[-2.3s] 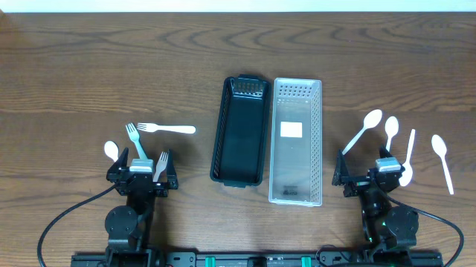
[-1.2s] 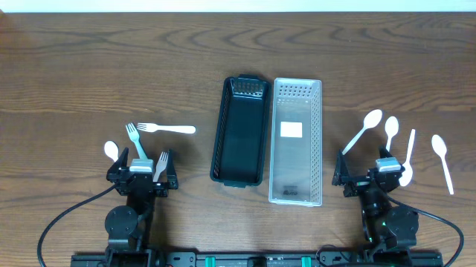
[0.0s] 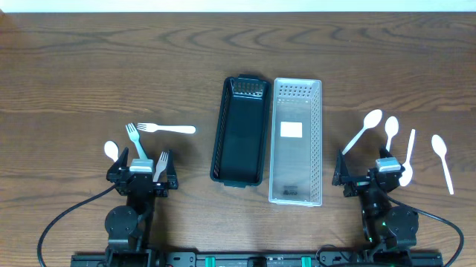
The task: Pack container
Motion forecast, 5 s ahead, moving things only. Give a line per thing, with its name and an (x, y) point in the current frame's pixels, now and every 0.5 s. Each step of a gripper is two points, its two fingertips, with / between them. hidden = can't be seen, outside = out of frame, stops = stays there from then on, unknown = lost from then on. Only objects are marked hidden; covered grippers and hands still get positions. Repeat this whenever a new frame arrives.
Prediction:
clear perforated basket: (296, 142) (296, 142) (296, 142) (296, 142) (296, 142) (296, 142) (296, 142) (296, 140) (297, 134) (297, 128) (297, 128)
robot's left gripper: (128, 150)/(168, 151) (128, 150)/(168, 151) (128, 150)/(168, 151) (124, 150)/(164, 147) (109, 135)/(154, 129) (124, 126)/(160, 121) (135, 127)/(152, 125) (135, 127)/(152, 125) (135, 128)/(152, 125) (132, 130)/(155, 126) (151, 126)/(152, 126)
robot's right gripper: (339, 150)/(379, 146) (339, 150)/(379, 146) (339, 150)/(379, 146) (338, 149)/(375, 149) (332, 137)/(372, 131) (329, 90)/(329, 90) (294, 109)/(294, 109) (297, 92)/(297, 92) (299, 79)/(299, 79) (299, 77)/(299, 77) (346, 86)/(346, 86)

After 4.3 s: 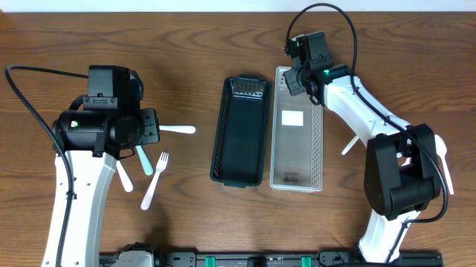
robot's left gripper: (134, 129)/(152, 127) (145, 125)/(146, 125) (169, 132)/(170, 132) (196, 142)/(197, 142) (211, 145)/(211, 145) (217, 148)/(218, 149) (195, 131)/(211, 135) (110, 108)/(154, 102) (91, 117)/(136, 107) stops
robot's right gripper: (298, 73)/(298, 73) (317, 75)/(317, 75) (357, 113)/(357, 113) (339, 138)/(339, 138) (322, 137)/(322, 137) (319, 132)/(319, 132) (330, 111)/(342, 112) (365, 85)/(396, 101) (352, 113)/(378, 130) (345, 118)/(371, 135) (350, 121)/(365, 131)

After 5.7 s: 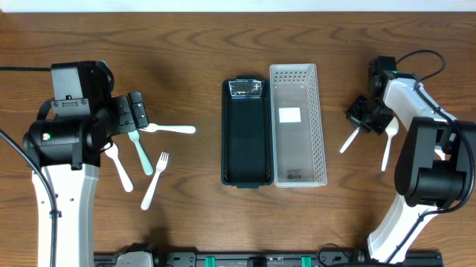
white plastic spoon: (359, 128) (331, 92) (300, 115) (293, 128) stops
white plastic spoon: (389, 142) (389, 142) (389, 142) (389, 142) (389, 142) (389, 142) (389, 142) (388, 141) (383, 132) (350, 103) (303, 100)
robot's right gripper: (359, 129)/(360, 130) (336, 90)/(336, 91) (295, 112)/(296, 112) (291, 111)/(309, 112) (391, 96)/(425, 112) (369, 136)/(402, 150) (372, 138)/(402, 152) (383, 141)/(391, 145) (385, 143)/(385, 143) (349, 75)/(349, 75) (300, 114)/(300, 114)

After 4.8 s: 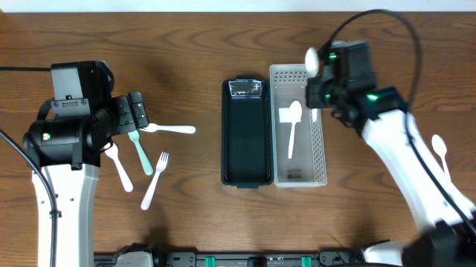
white plastic spoon: (313, 82) (292, 119) (280, 121) stops
white plastic spoon: (408, 159) (408, 159) (408, 159) (408, 159) (408, 159) (406, 159) (400, 157) (370, 87) (329, 105) (288, 130) (286, 131)
robot's right gripper: (311, 89)/(311, 89) (291, 118)/(303, 117) (375, 83)/(409, 93) (398, 145)/(427, 164) (390, 150)/(418, 167) (402, 151)/(410, 156) (401, 153)/(402, 153) (367, 77)/(367, 77) (297, 106)/(298, 106) (297, 110)/(317, 109) (428, 103)/(465, 108)

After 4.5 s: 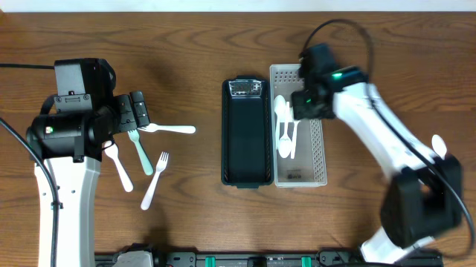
white plastic spoon: (443, 162) (443, 162) (443, 162) (443, 162) (443, 162) (443, 163) (442, 157) (428, 116) (322, 88) (292, 123) (288, 125)
robot's left gripper: (93, 117)/(137, 107) (93, 117)/(137, 107) (93, 117)/(137, 107) (93, 117)/(137, 107) (93, 117)/(137, 107) (93, 117)/(137, 107) (93, 117)/(137, 107) (93, 117)/(137, 107) (93, 117)/(137, 107) (93, 117)/(137, 107) (97, 133)/(141, 129)
robot's right gripper: (301, 106)/(323, 104) (432, 106)/(469, 112) (436, 139)/(467, 150) (431, 148)/(461, 158) (432, 161)/(461, 172) (444, 166)/(450, 168) (446, 166)/(448, 167) (428, 118)/(430, 118) (320, 95)/(321, 95) (291, 118)/(299, 116) (313, 82)/(346, 77)

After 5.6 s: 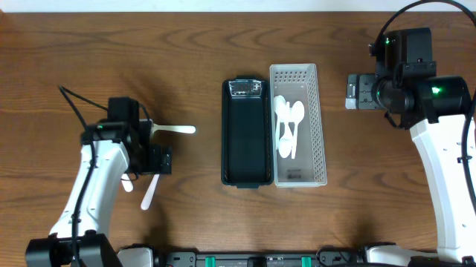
white plastic fork: (155, 180) (155, 180) (155, 180) (157, 181) (159, 179) (159, 175) (189, 157) (234, 135) (243, 134) (242, 139) (242, 139)
robot's left gripper: (130, 169)/(166, 167) (140, 179)/(174, 178) (143, 183)/(174, 181) (155, 180)/(163, 179) (157, 174)/(162, 174) (158, 172)/(160, 172) (174, 111)/(177, 111) (240, 113)/(243, 113) (235, 121)/(255, 123) (132, 100)/(172, 90) (114, 142)/(147, 128)

